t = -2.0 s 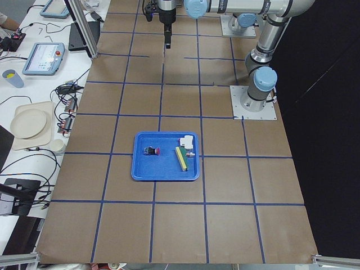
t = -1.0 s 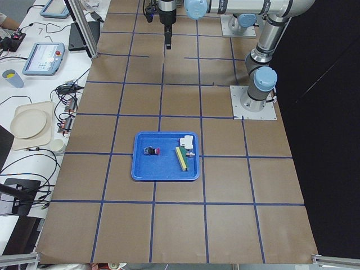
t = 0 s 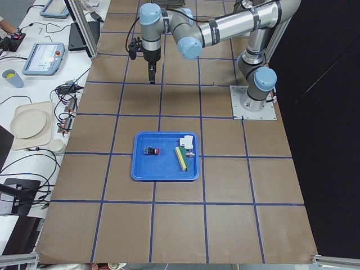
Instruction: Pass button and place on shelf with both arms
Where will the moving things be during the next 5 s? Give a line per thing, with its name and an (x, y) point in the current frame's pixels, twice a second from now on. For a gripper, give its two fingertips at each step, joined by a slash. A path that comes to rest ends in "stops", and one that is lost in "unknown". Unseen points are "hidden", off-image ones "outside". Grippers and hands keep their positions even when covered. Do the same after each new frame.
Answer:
red-capped black push button: (152, 151) (152, 151) (152, 151) (152, 151) (152, 151) (152, 151) (152, 142) (153, 129) (155, 110) (163, 67) (169, 41)
robot's left gripper: (153, 83)/(154, 71) (150, 123)/(151, 109) (155, 152)/(156, 137) (158, 156)/(160, 141) (157, 160)/(159, 145) (156, 160)/(158, 146) (156, 157)/(157, 149) (156, 153)/(157, 146) (157, 113)/(160, 107) (161, 68)/(165, 64) (168, 42)/(174, 39)
robot's right gripper: outside outside outside outside outside outside outside outside outside outside outside/(179, 1)

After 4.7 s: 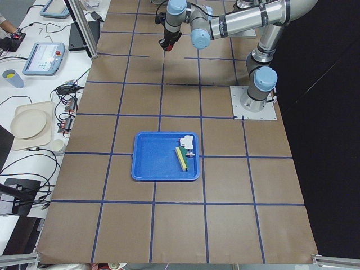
red-capped black push button: (166, 46) (172, 37) (178, 27) (180, 24) (182, 22) (182, 22) (182, 21) (182, 20) stops
robot's left gripper: (165, 52)/(170, 49) (171, 36)/(177, 34) (175, 30)/(182, 29) (178, 27)/(184, 27) (178, 25)/(184, 25) (178, 25)/(185, 24) (178, 24)/(185, 24) (179, 23)/(185, 23) (179, 23)/(185, 23) (179, 23)/(185, 22) (176, 22)/(187, 21)
robot's right gripper: outside/(180, 1) outside/(179, 1) (165, 6)/(179, 8) (167, 10)/(181, 11) (171, 13)/(185, 13) (174, 16)/(188, 16) (176, 16)/(190, 16) (177, 17)/(191, 16) (179, 18)/(190, 17) (181, 18)/(187, 17) (180, 17)/(187, 17)

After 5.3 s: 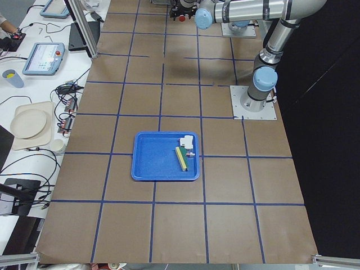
robot's left gripper: (174, 21)/(188, 20) (166, 33)/(179, 28) (158, 47)/(168, 39) (159, 59)/(163, 48) (163, 56)/(165, 45) (165, 56)/(167, 44) (166, 56)/(168, 45) (166, 57)/(167, 45) stops
robot's right gripper: (179, 16)/(185, 15) (174, 2)/(180, 2) outside outside outside outside outside outside outside outside outside

